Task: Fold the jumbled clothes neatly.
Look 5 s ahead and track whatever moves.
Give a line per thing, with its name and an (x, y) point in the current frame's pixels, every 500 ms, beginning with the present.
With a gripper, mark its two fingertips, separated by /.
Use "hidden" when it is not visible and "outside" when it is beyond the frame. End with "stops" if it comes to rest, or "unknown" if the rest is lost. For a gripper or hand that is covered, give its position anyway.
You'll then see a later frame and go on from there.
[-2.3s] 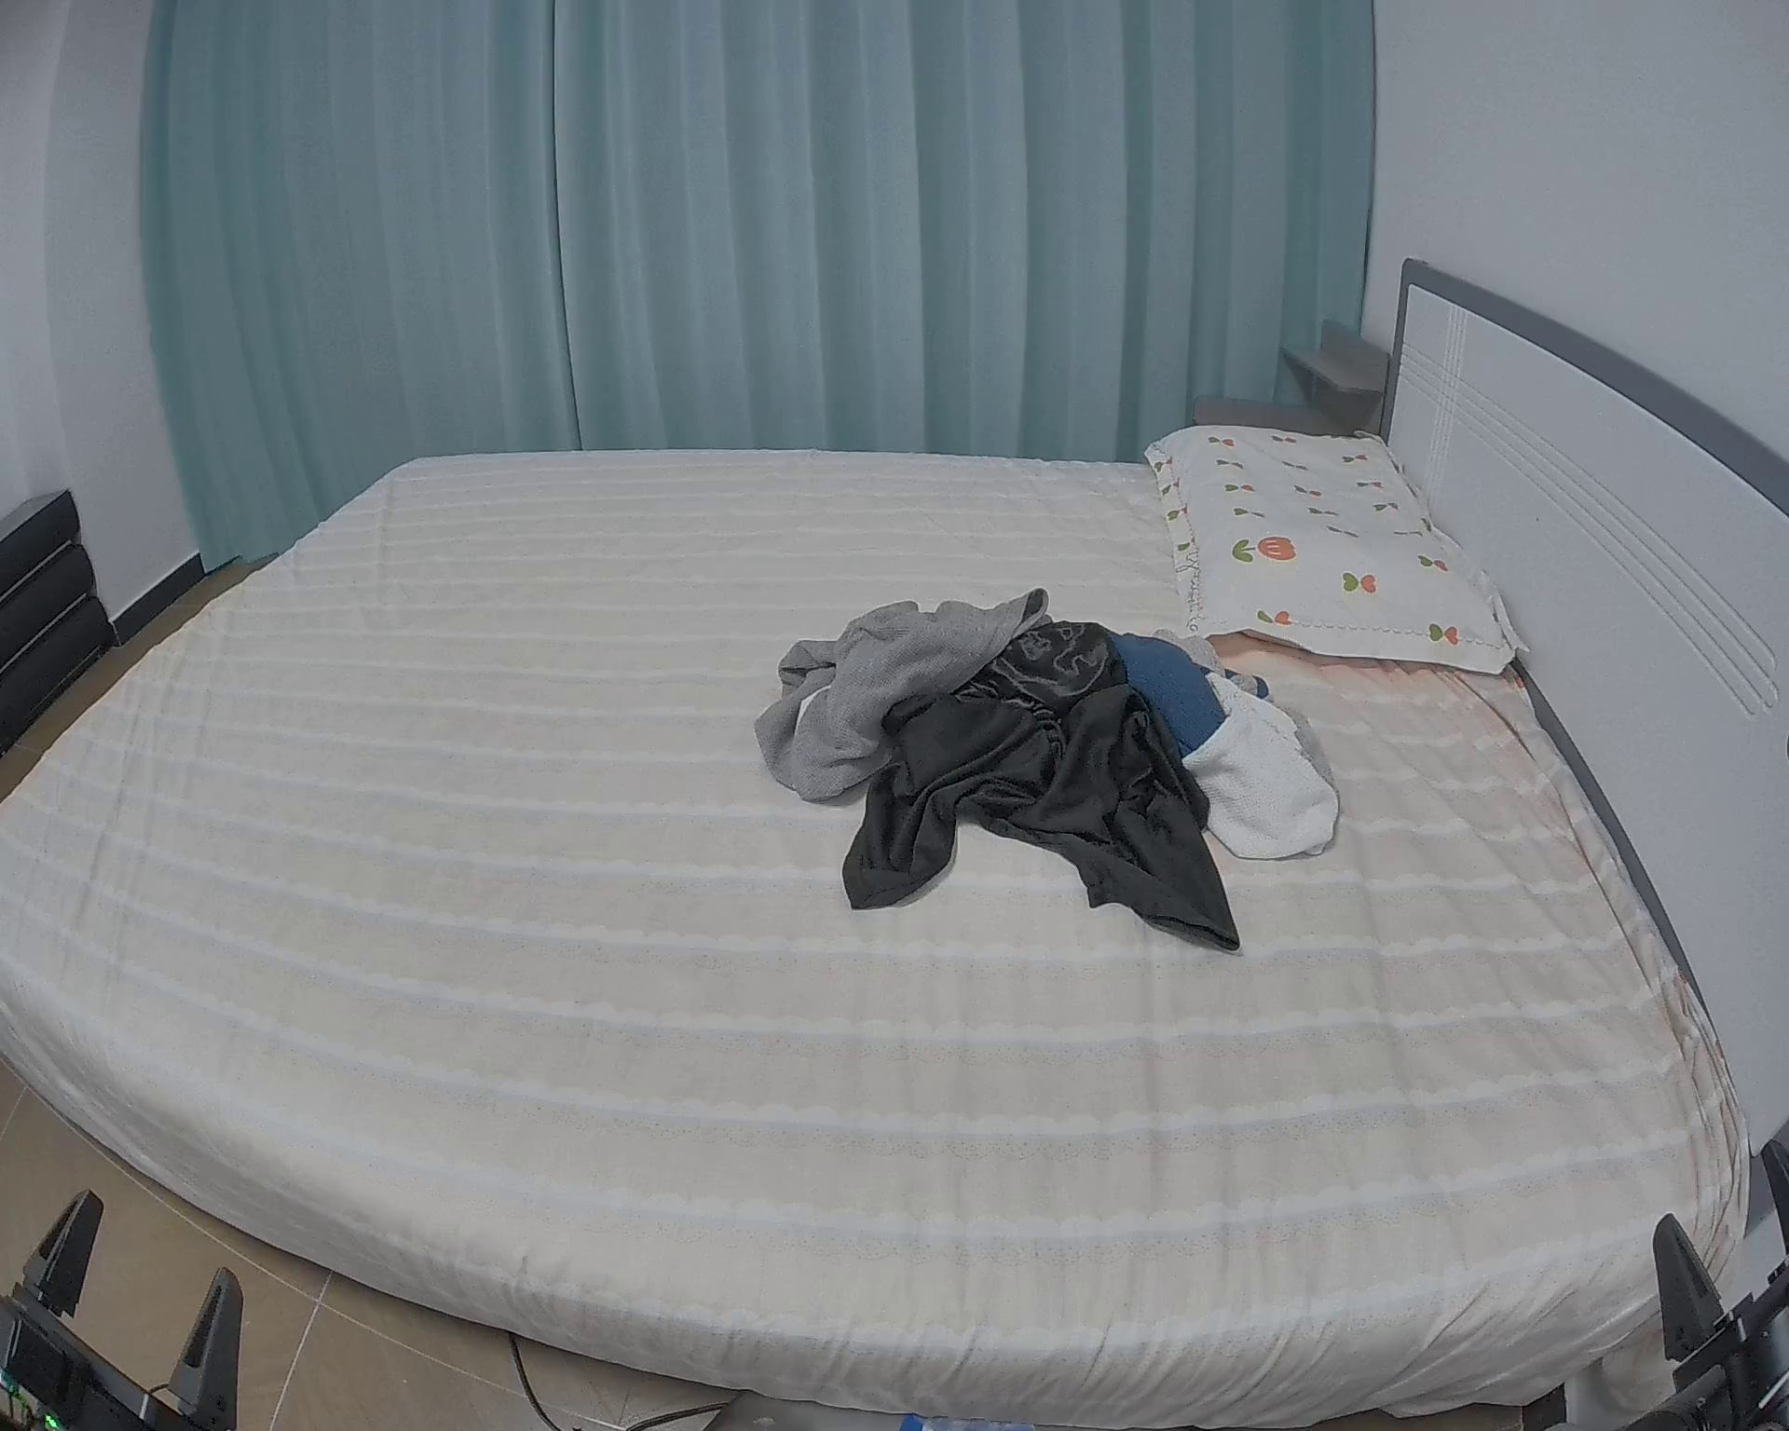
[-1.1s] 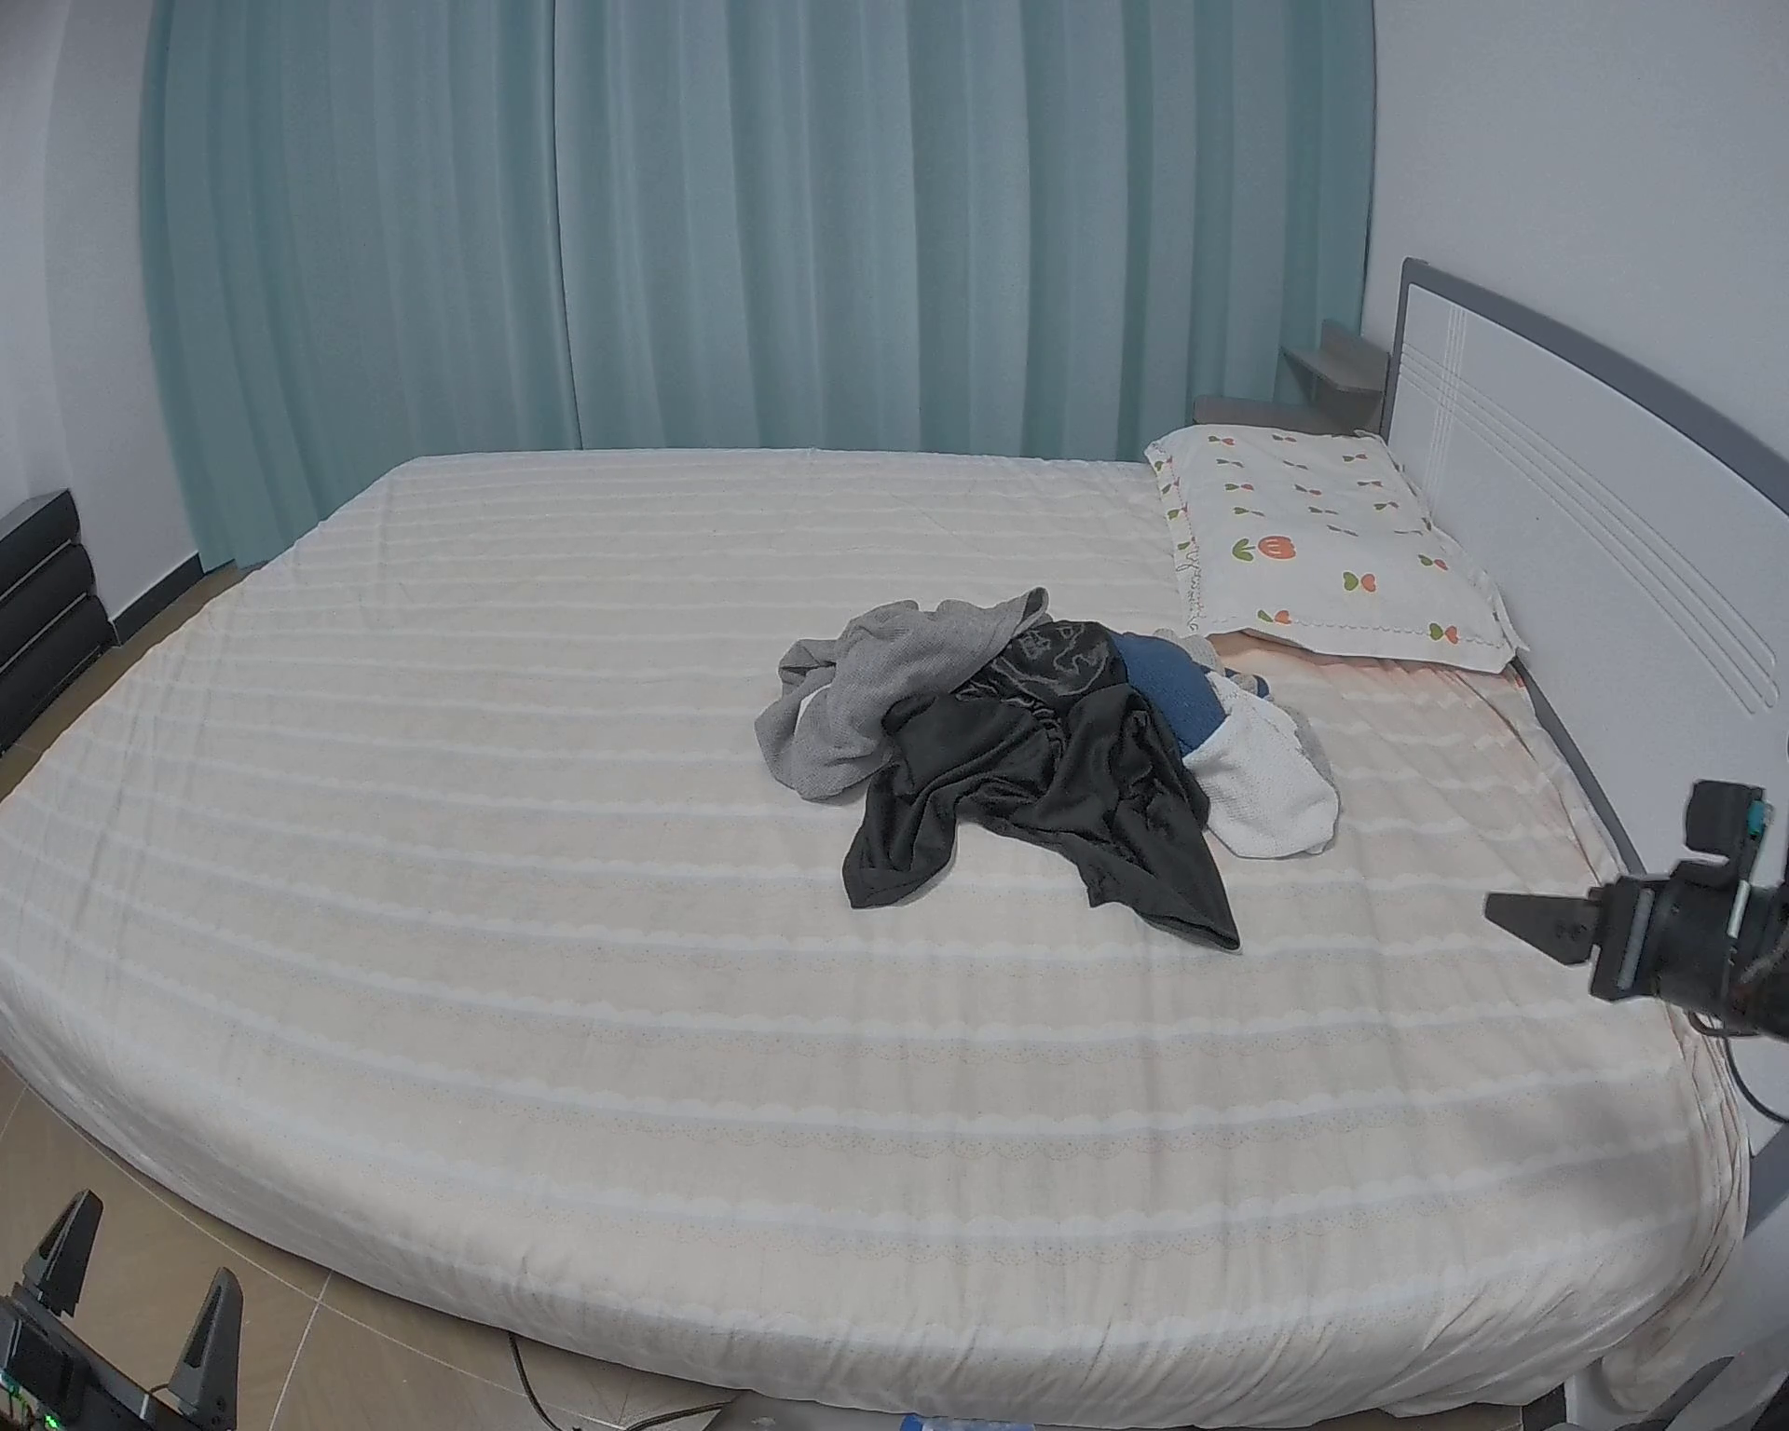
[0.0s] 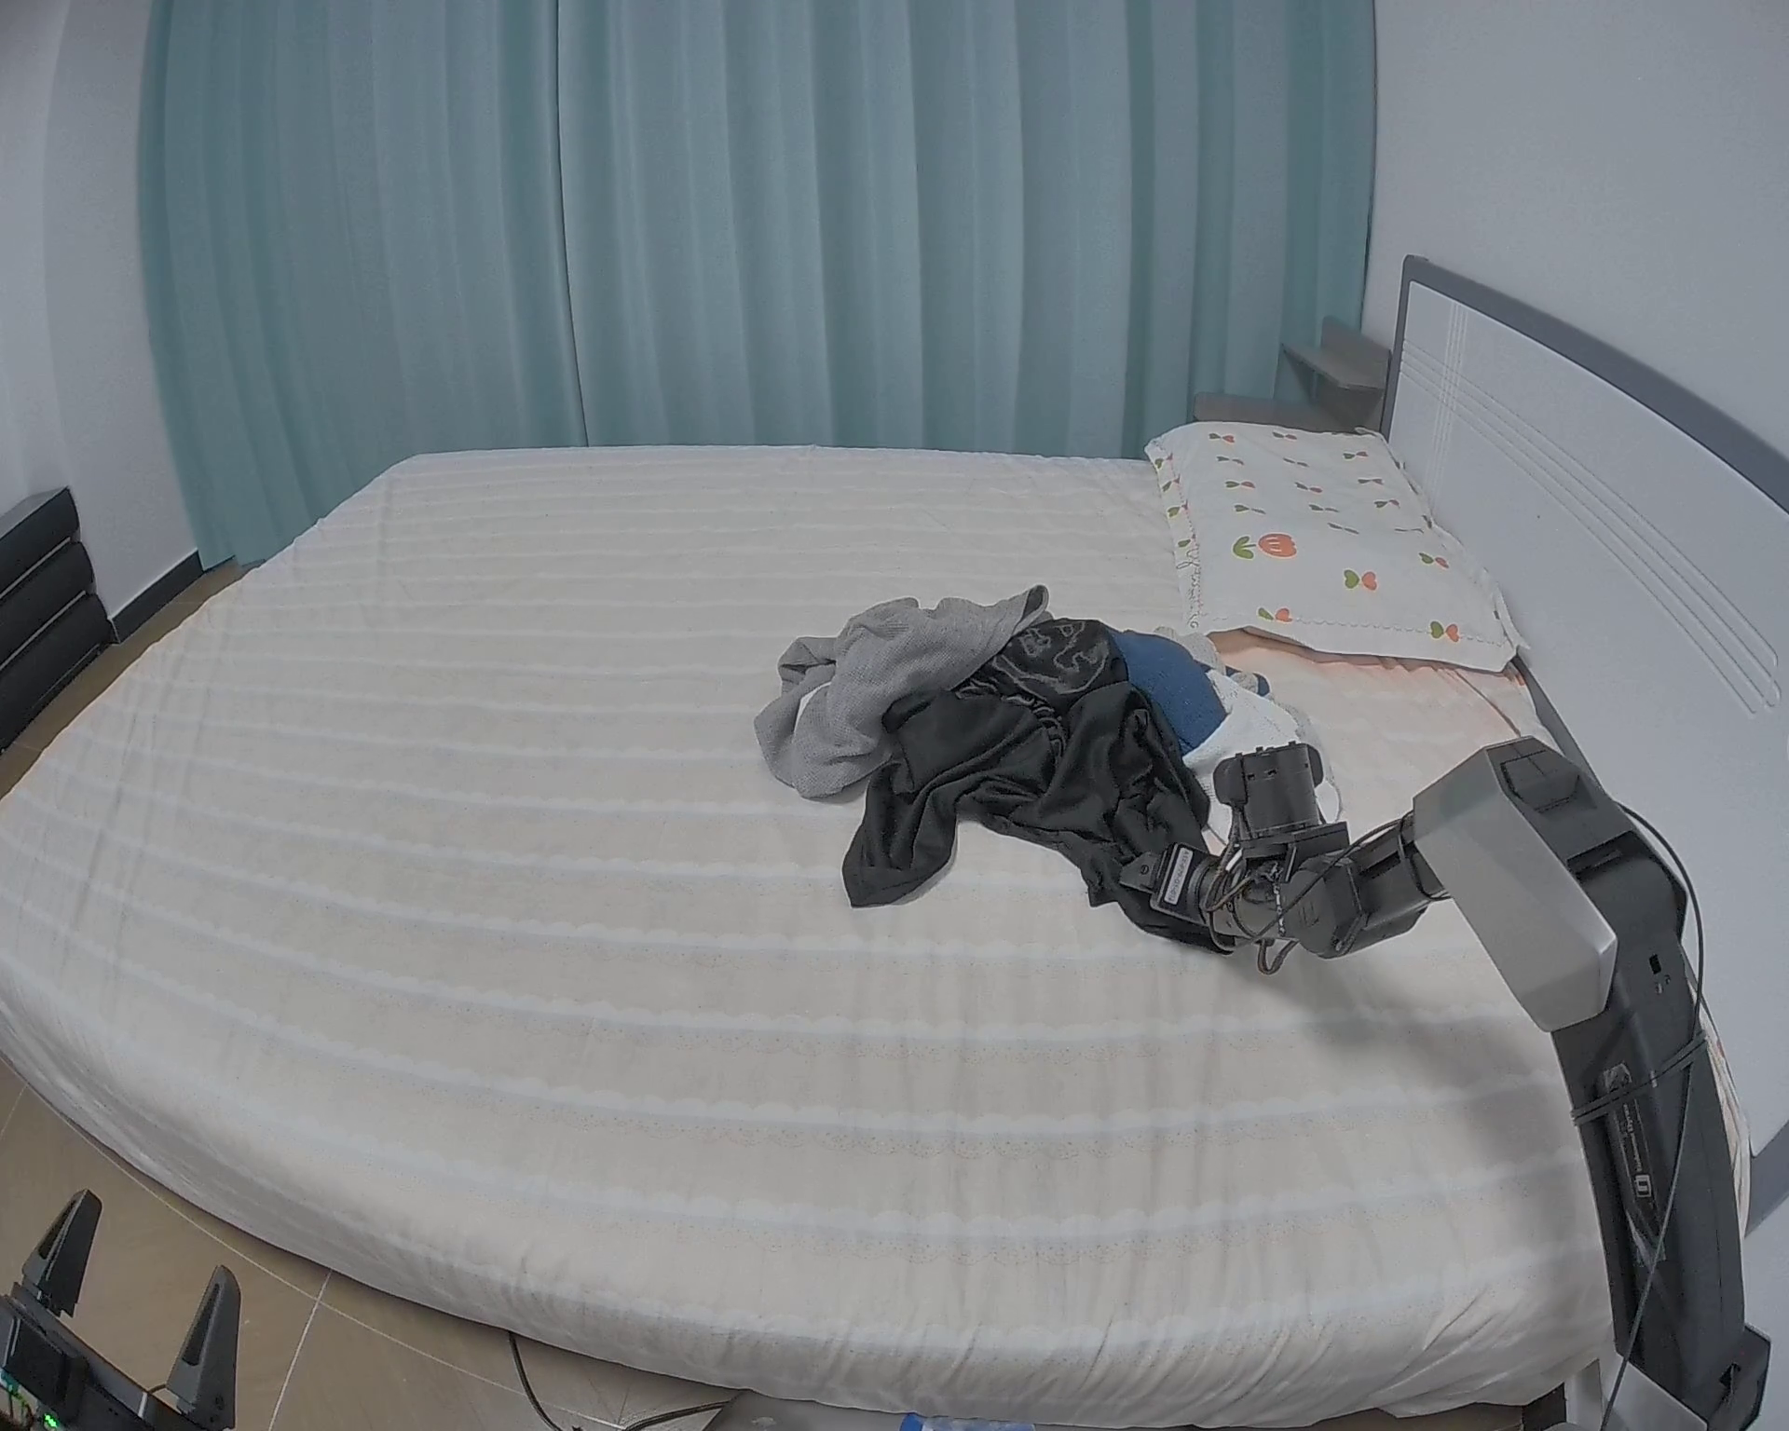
black T-shirt: (1040, 785) (1040, 785) (1040, 788) (1054, 811) (1070, 816) (1096, 816) (1122, 818) (1132, 817) (1132, 804) (1135, 788) (1134, 828)
robot's left gripper: (97, 1198)/(226, 1272) (97, 1198)/(226, 1271) (97, 1198)/(226, 1272) (98, 1198)/(227, 1273) (92, 1186)/(221, 1270) (86, 1029)/(202, 1142) (362, 1009)/(487, 1095) (637, 1021)/(775, 1061) (794, 985)/(924, 1000) (868, 932)/(992, 940) (864, 947)/(872, 947)
robot's right gripper: (1131, 867)/(1224, 903) (1119, 873)/(1205, 907) (1166, 901)/(1172, 904) (1182, 914)/(1188, 918) (1230, 802)/(1235, 806) (1258, 658)/(1262, 665) (1291, 580)/(1295, 588) (1303, 537)/(1306, 544) (1270, 501)/(1273, 509) (1258, 473)/(1261, 482) (1304, 471)/(1306, 480)

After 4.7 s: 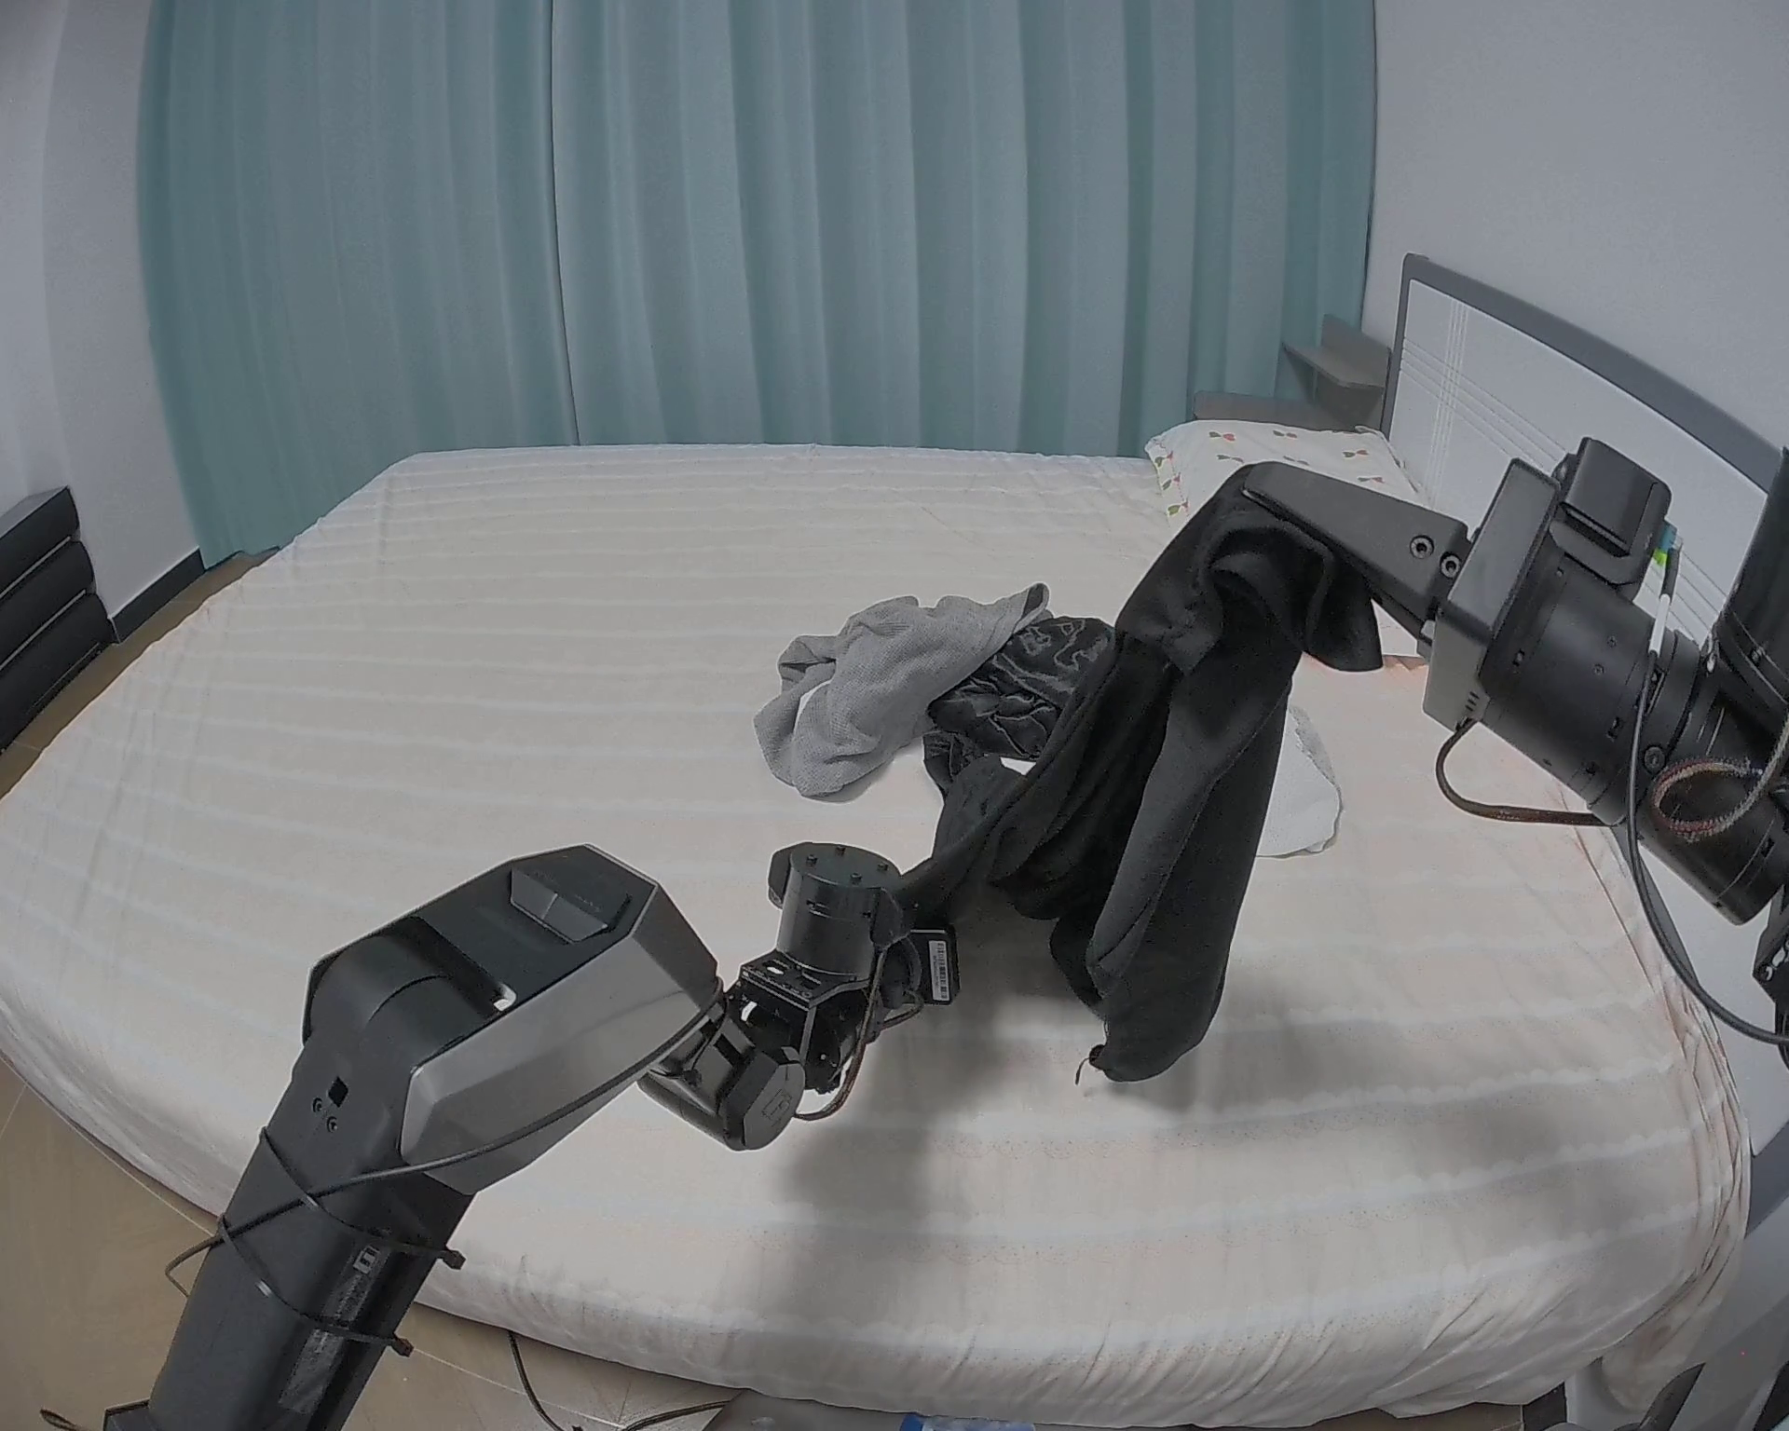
black T-shirt: (1138, 780) (1132, 861) (1078, 906) (1030, 943) (1010, 951) (990, 959) (983, 966) (995, 971) (1007, 976) (1017, 980) (1024, 982)
robot's left gripper: (884, 918)/(933, 919) (818, 945)/(826, 944) (701, 755)/(710, 751) (657, 833)/(665, 826) (694, 976)/(701, 970) (690, 981)/(697, 975) (678, 957)/(685, 950) (683, 954)/(689, 947) (675, 942)/(681, 935) (667, 928)/(673, 921) (659, 925)/(666, 918)
robot's right gripper: (1276, 452)/(1279, 462) (1289, 551)/(1292, 558) (1295, 555)/(1299, 562) (1296, 770)/(1300, 777) (1265, 868)/(1270, 873) (1264, 870)/(1269, 875) (1264, 873)/(1269, 879) (1271, 870)/(1276, 876) (1275, 863)/(1280, 869) (1281, 861)/(1287, 866) (1285, 850)/(1291, 855)

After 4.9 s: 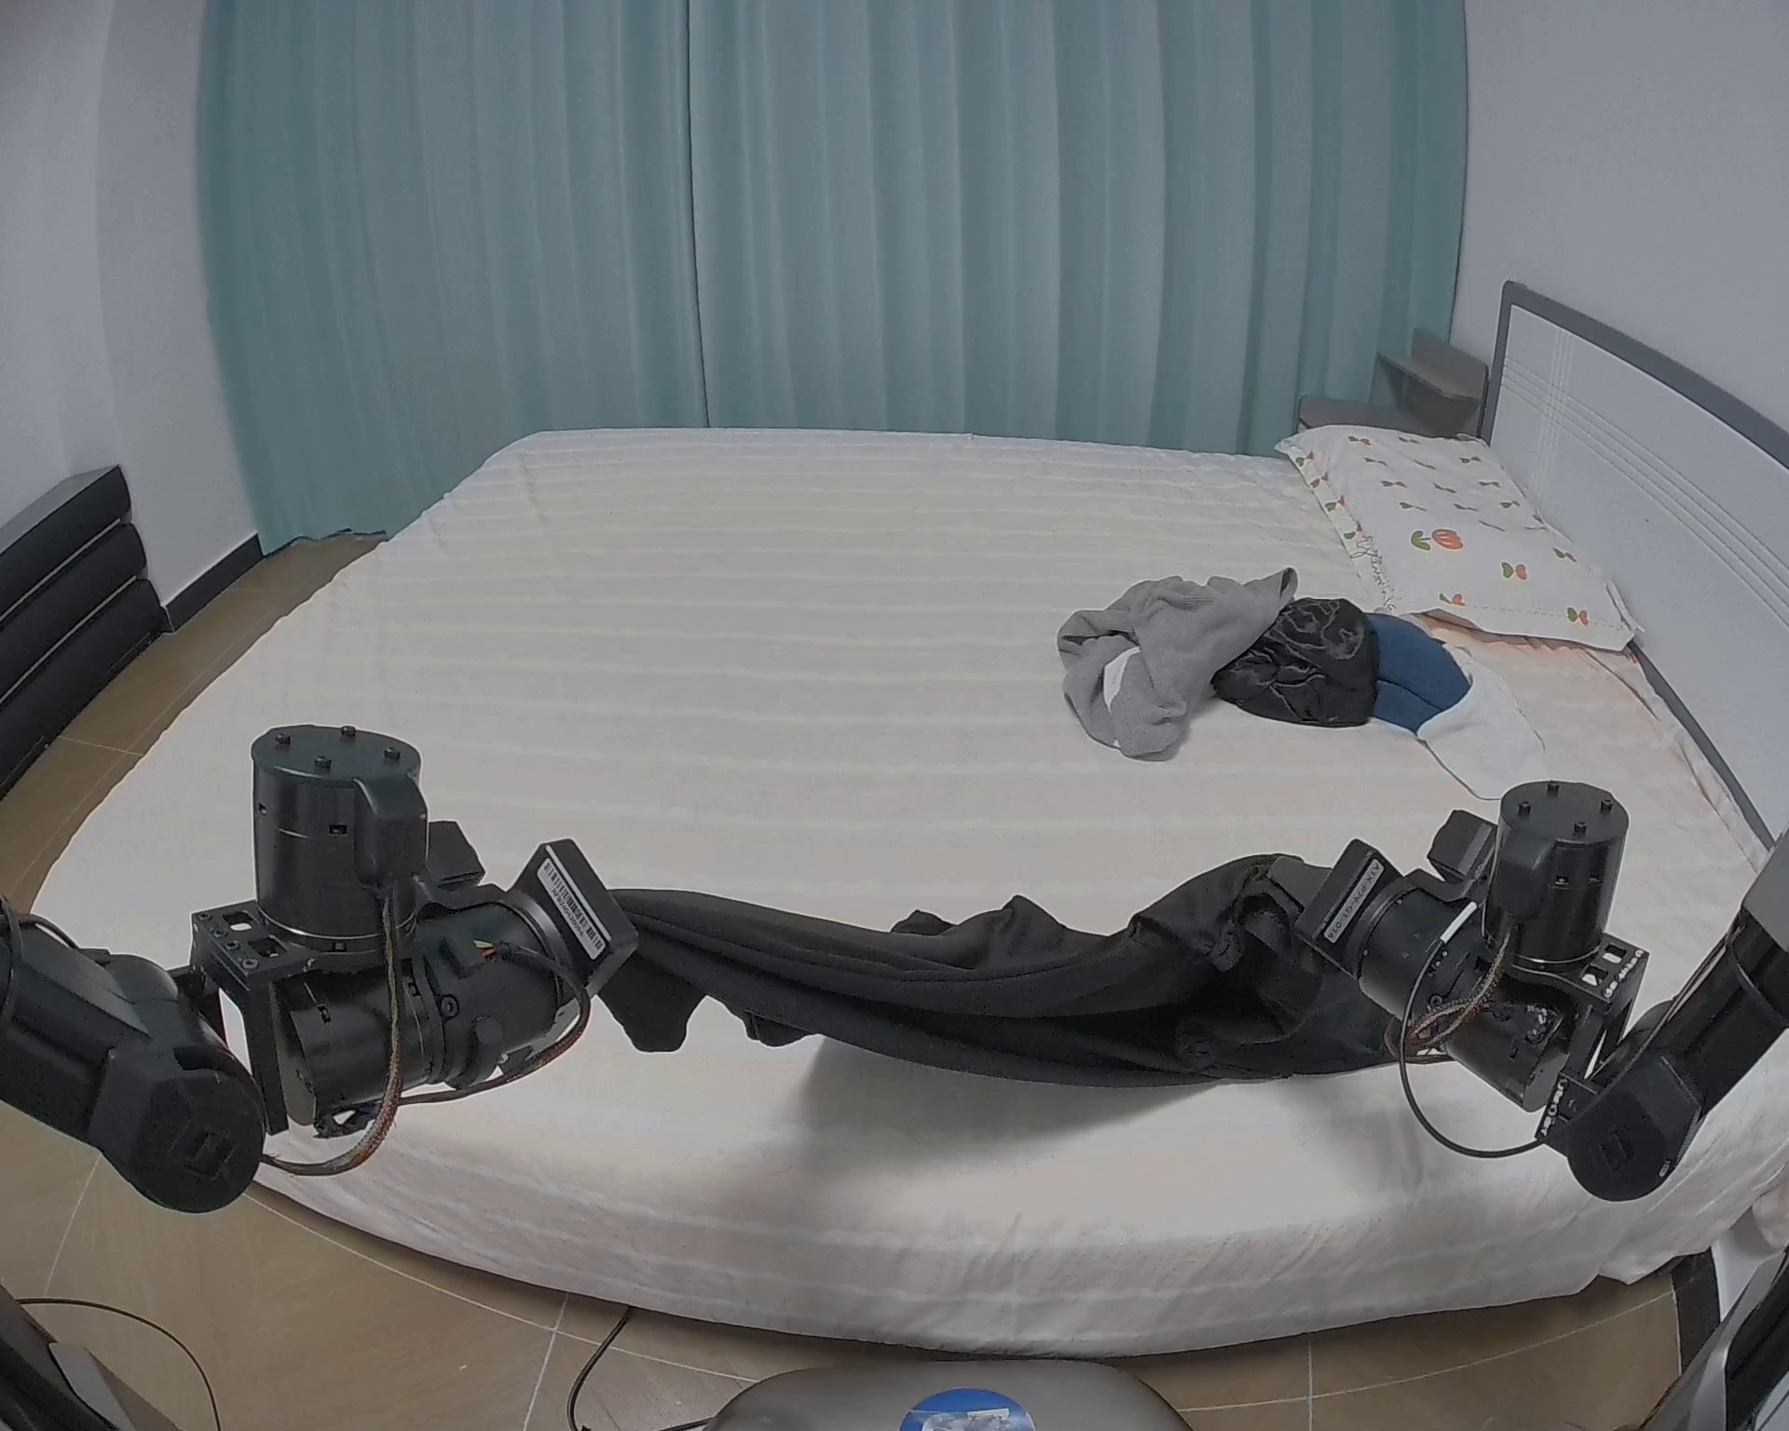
black T-shirt: (1023, 981) (1029, 987) (1045, 992) (1063, 996) (1062, 970) (1024, 835) (1001, 760) (1000, 811) (997, 922) (992, 1014) (986, 1056)
robot's left gripper: (661, 926)/(667, 919) (652, 914)/(659, 906) (636, 902)/(642, 894) (625, 897)/(631, 890) (613, 890)/(620, 882) (543, 795)/(549, 786) (521, 563)/(526, 553) (603, 599)/(609, 592) (657, 691)/(663, 685) (677, 787)/(683, 783) (653, 882)/(734, 828)
robot's right gripper: (1284, 854)/(1290, 859) (1285, 842)/(1291, 847) (1288, 835)/(1294, 840) (1297, 829)/(1302, 834) (1334, 786)/(1339, 792) (1486, 609)/(1490, 616) (1530, 389)/(1534, 398) (1411, 461)/(1416, 468) (1336, 542)/(1342, 547) (1278, 680)/(1283, 684) (1248, 766)/(1314, 819)

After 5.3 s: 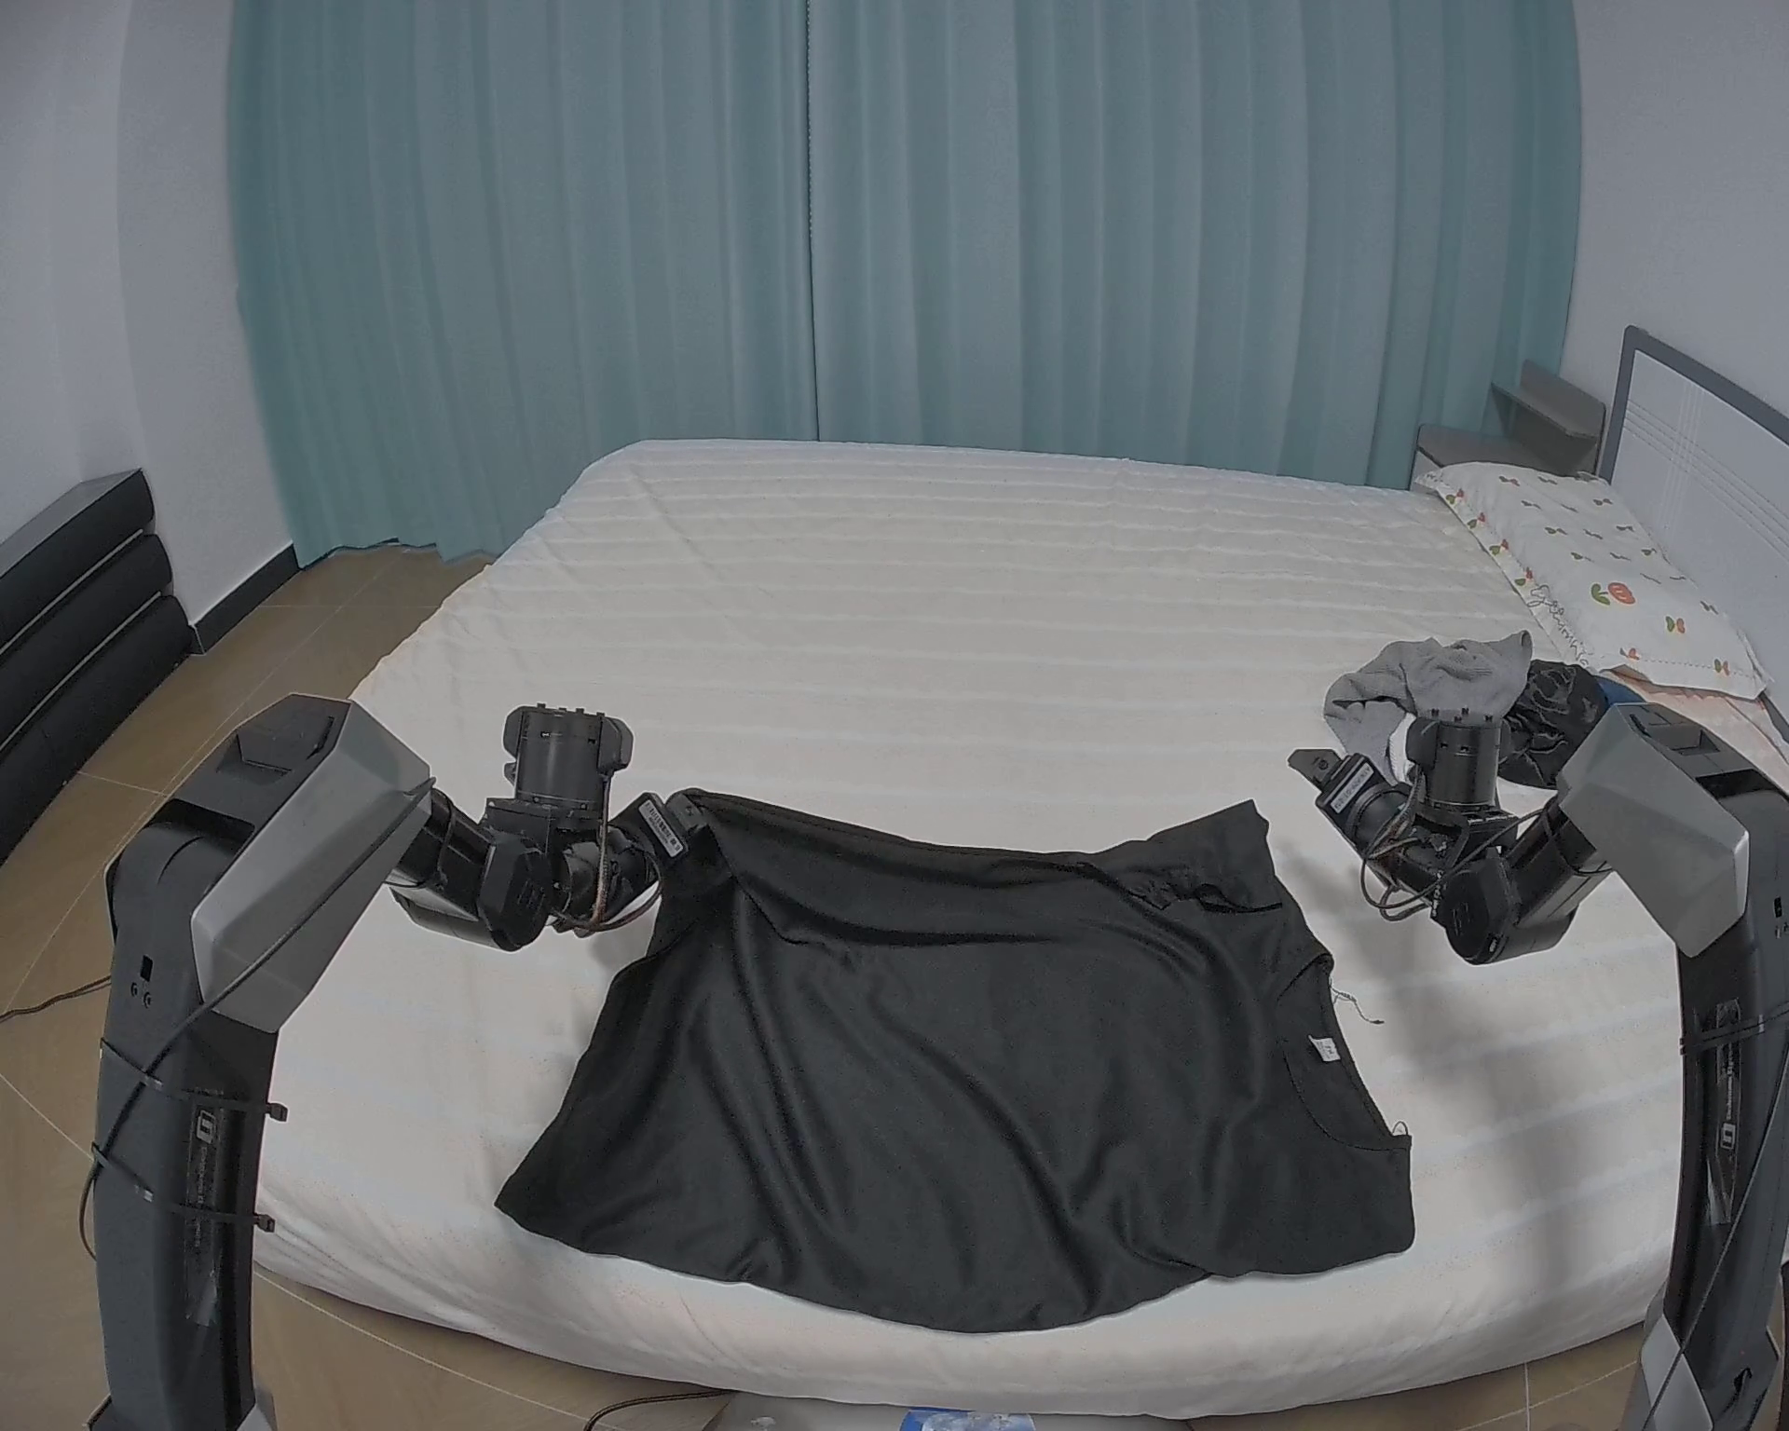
robot's left gripper: (618, 894)/(704, 825) (611, 945)/(686, 855) (561, 974)/(632, 872) (560, 923)/(604, 802) (572, 971)/(619, 854) (563, 975)/(610, 858) (564, 974)/(611, 859) (581, 934)/(640, 829) (617, 925)/(702, 852) (664, 886)/(680, 874) (640, 741)/(644, 737)
robot's right gripper: (1308, 750)/(1369, 823) (1286, 791)/(1344, 868) (1227, 805)/(1291, 883) (1180, 822)/(1249, 898) (1150, 806)/(1216, 879) (1176, 661)/(1236, 730) (1209, 725)/(1275, 790) (1245, 779)/(1306, 855) (1284, 768)/(1331, 855) (1278, 788)/(1324, 873) (1277, 796)/(1323, 880)

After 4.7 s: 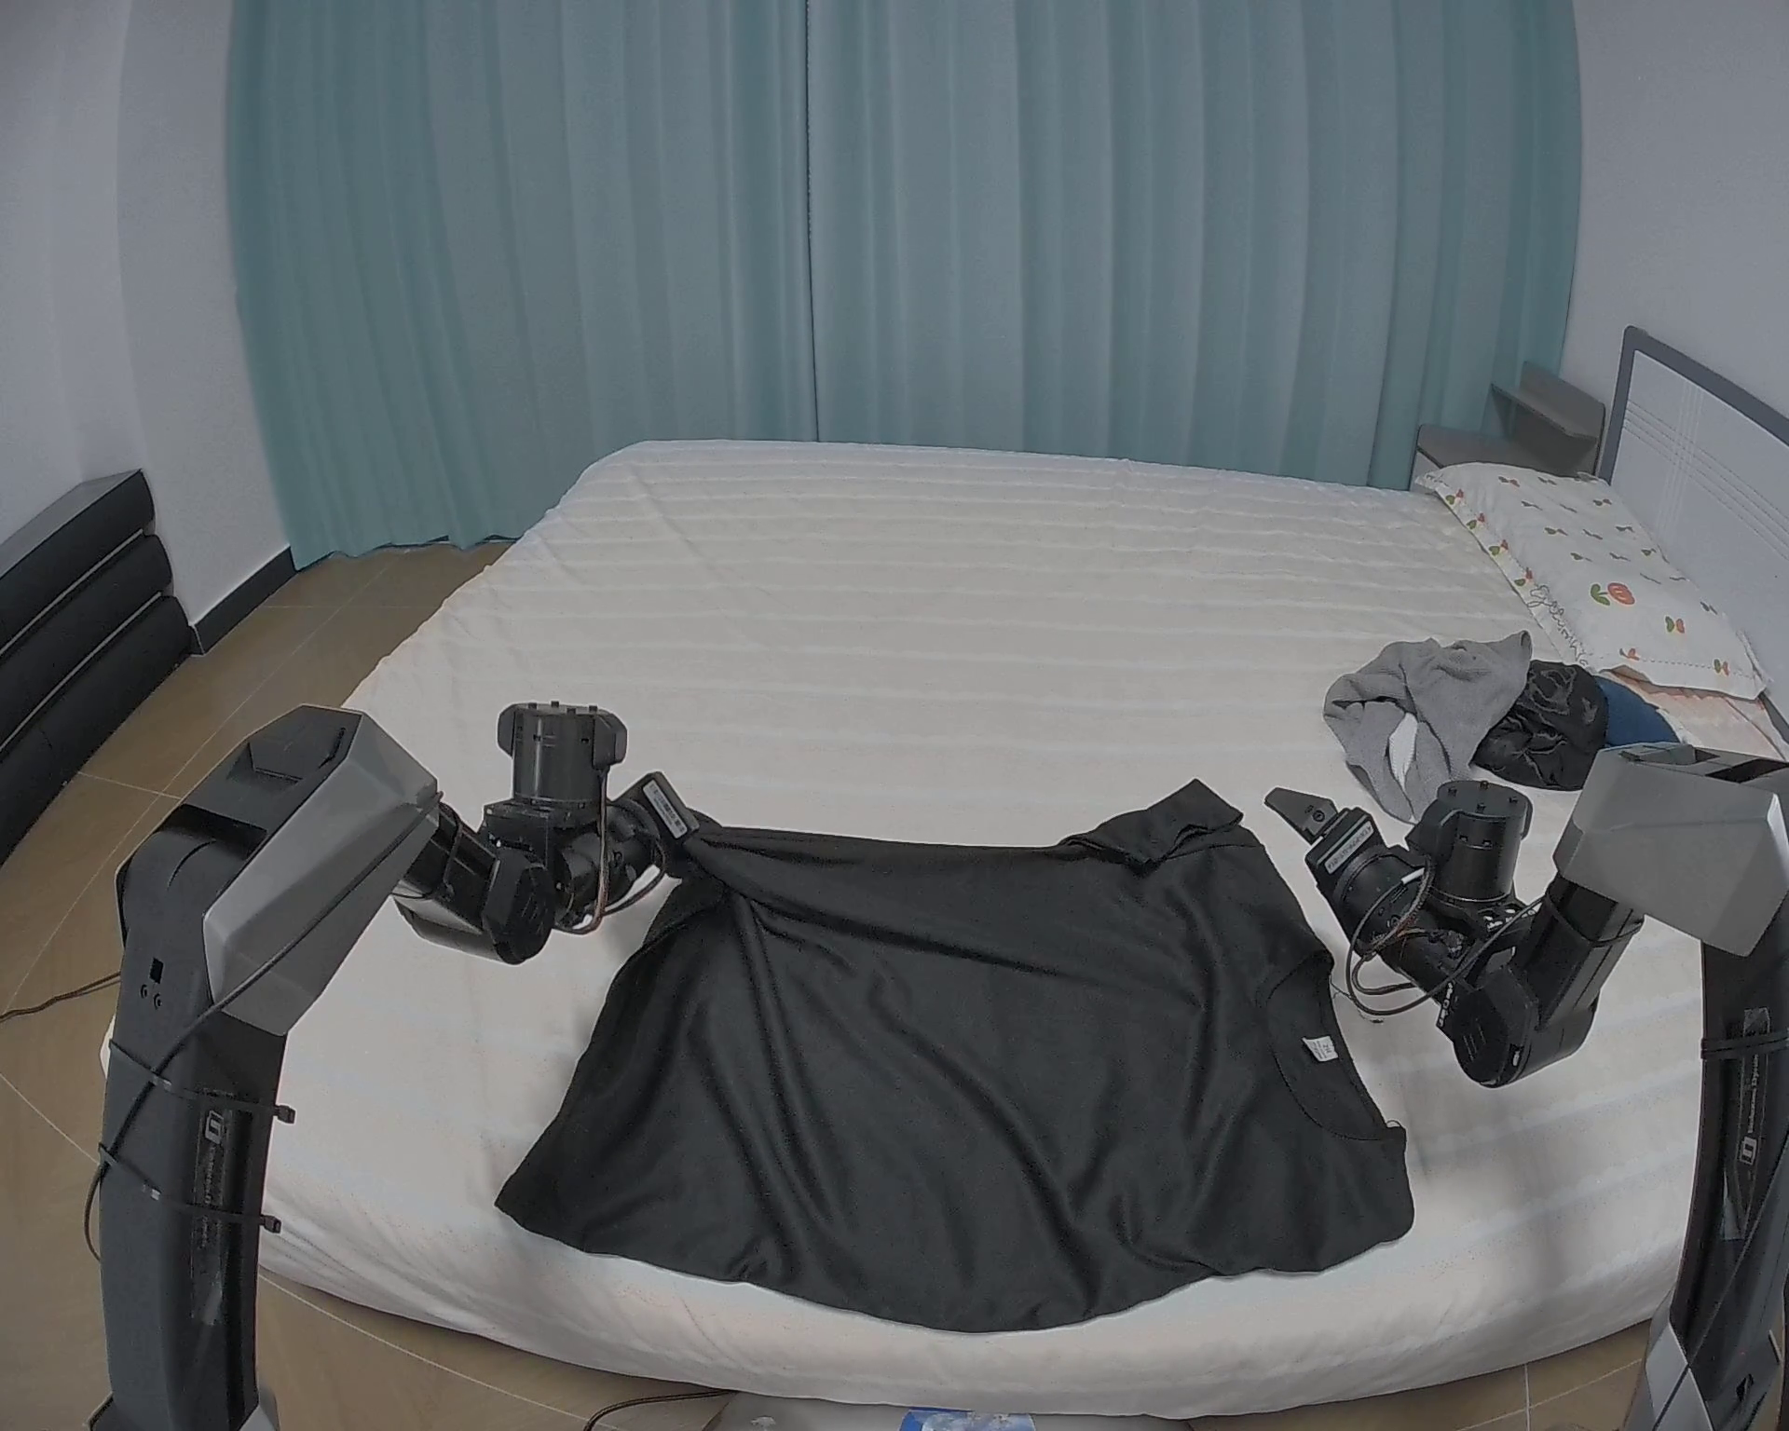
black T-shirt: (981, 1059) (963, 1051) (945, 1042) (934, 1037) (934, 1037) (945, 1031) (964, 1017) (973, 1012) (974, 1001) (976, 982) (978, 956)
robot's left gripper: (660, 827)/(664, 823) (633, 714)/(638, 710) (591, 829)/(672, 763) (566, 926)/(647, 851) (531, 1030)/(607, 937) (514, 1070)/(587, 979) (519, 1094)/(594, 1005) (521, 1101)/(595, 1011) (510, 1111)/(585, 1020) (511, 1152)/(588, 1061) (529, 1113)/(610, 1028)
robot's right gripper: (1279, 788)/(1325, 873) (1273, 806)/(1319, 888) (1253, 828)/(1301, 906) (1219, 836)/(1278, 902) (1220, 860)/(1231, 870) (1276, 803)/(1280, 806) (1322, 771)/(1325, 775) (1323, 760)/(1353, 795) (1318, 831)/(1369, 908) (1338, 933)/(1384, 1028) (1340, 939)/(1386, 1035)

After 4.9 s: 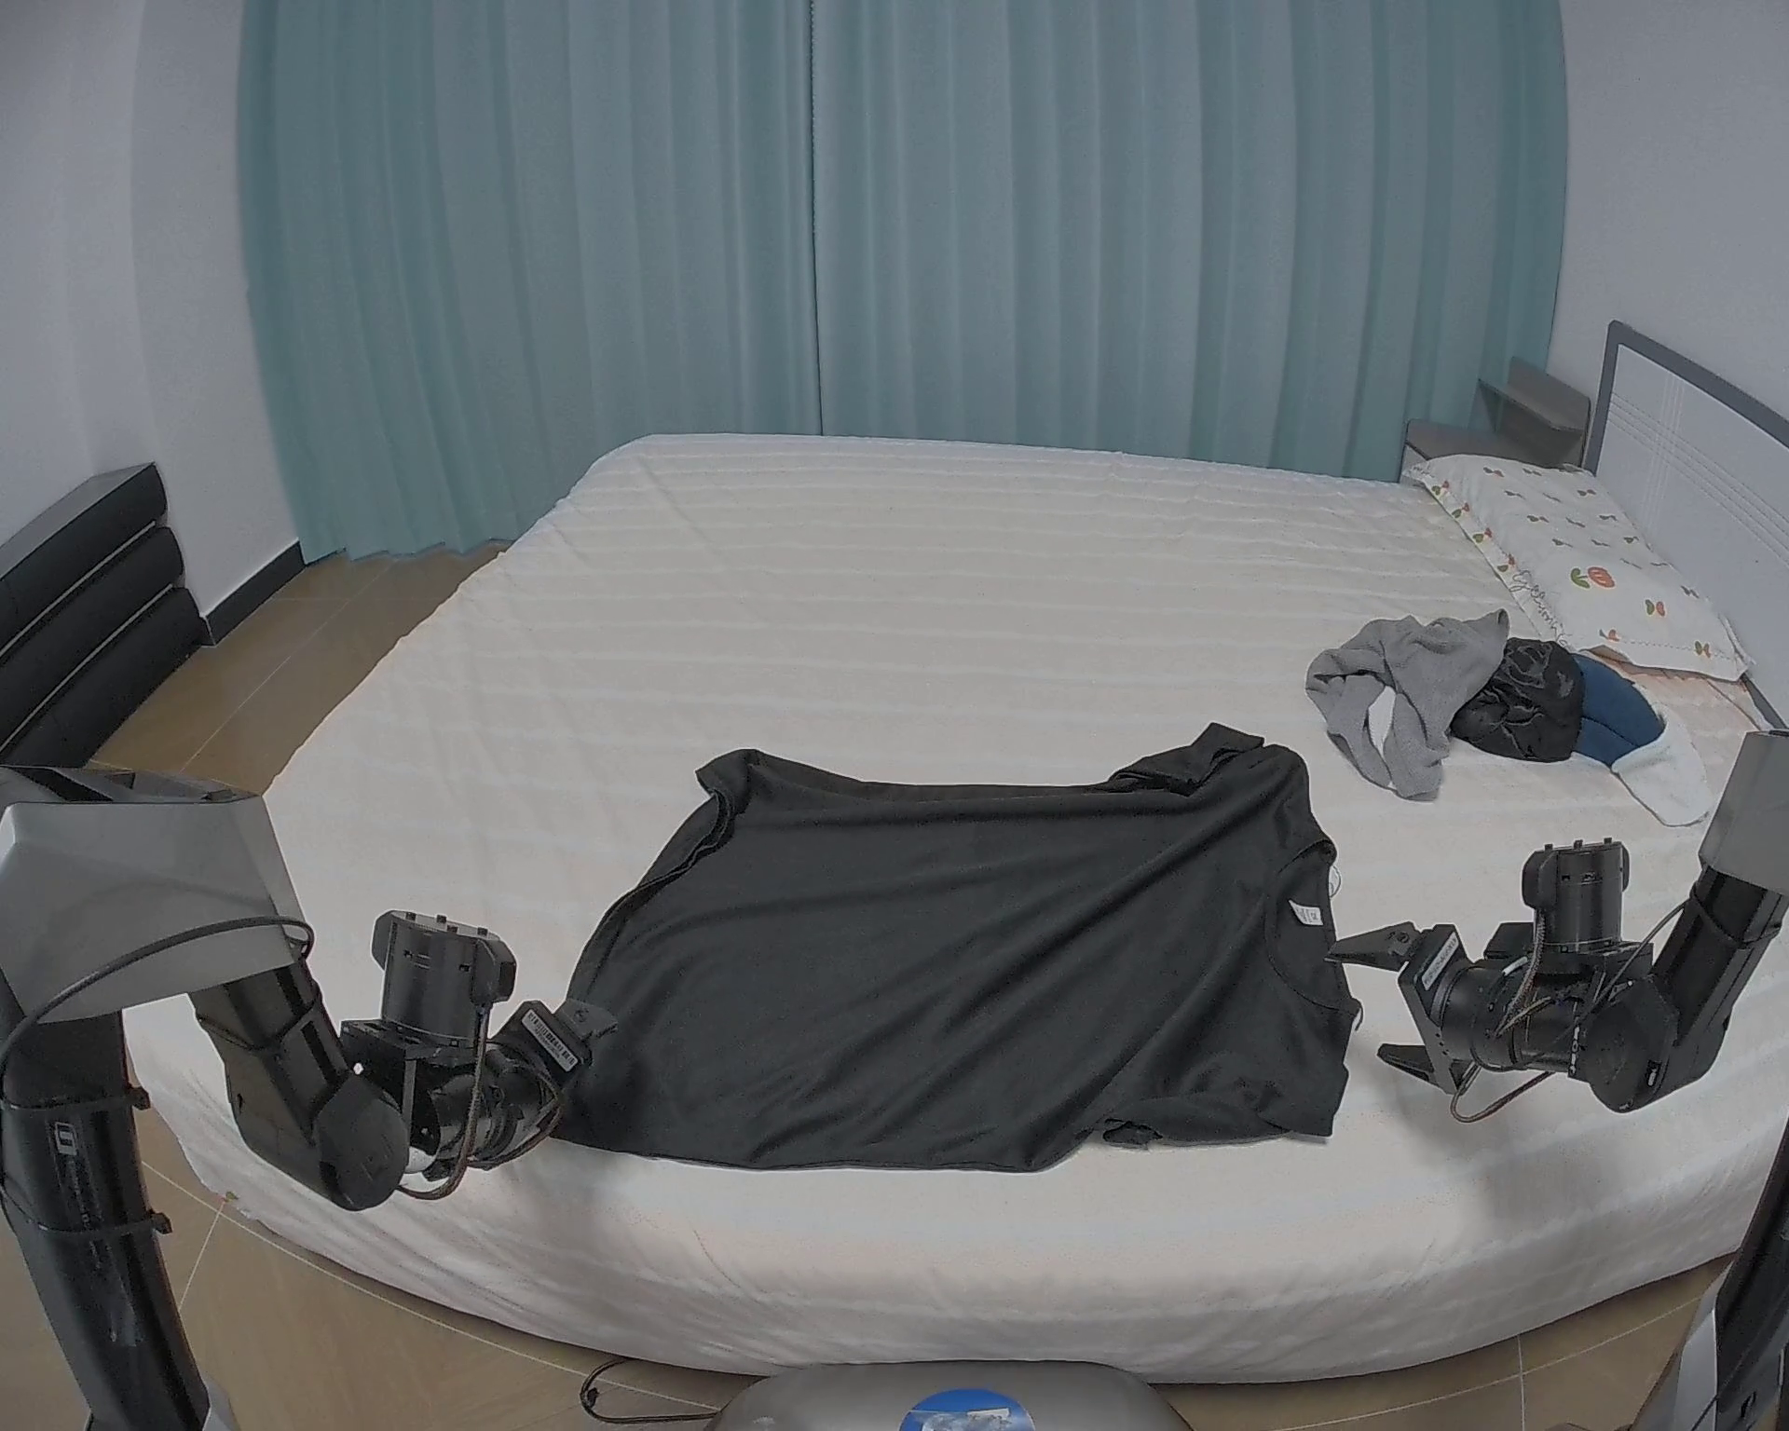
black T-shirt: (978, 956) (978, 956) (975, 956) (975, 947) (987, 922) (998, 903) (995, 900) (995, 900) (994, 901) (993, 902) (989, 929)
robot's left gripper: (526, 1113)/(606, 1025) (547, 1079)/(563, 1063) (534, 1051)/(538, 1046) (516, 1018)/(520, 1013) (495, 941)/(498, 935) (480, 922)/(483, 916) (488, 949)/(491, 943) (474, 946)/(476, 940) (471, 950)/(475, 944) (473, 954)/(476, 949) (476, 1015)/(480, 1010)
robot's right gripper: (1340, 941)/(1386, 1037) (1319, 955)/(1368, 1044) (1291, 1018)/(1353, 1091) (1309, 1011)/(1313, 1015) (1313, 881)/(1316, 886) (1288, 822)/(1291, 826) (1249, 814)/(1310, 881) (1246, 921)/(1308, 972) (1191, 964)/(1258, 1005) (1207, 988)/(1232, 1001) (1292, 1052)/(1296, 1054)

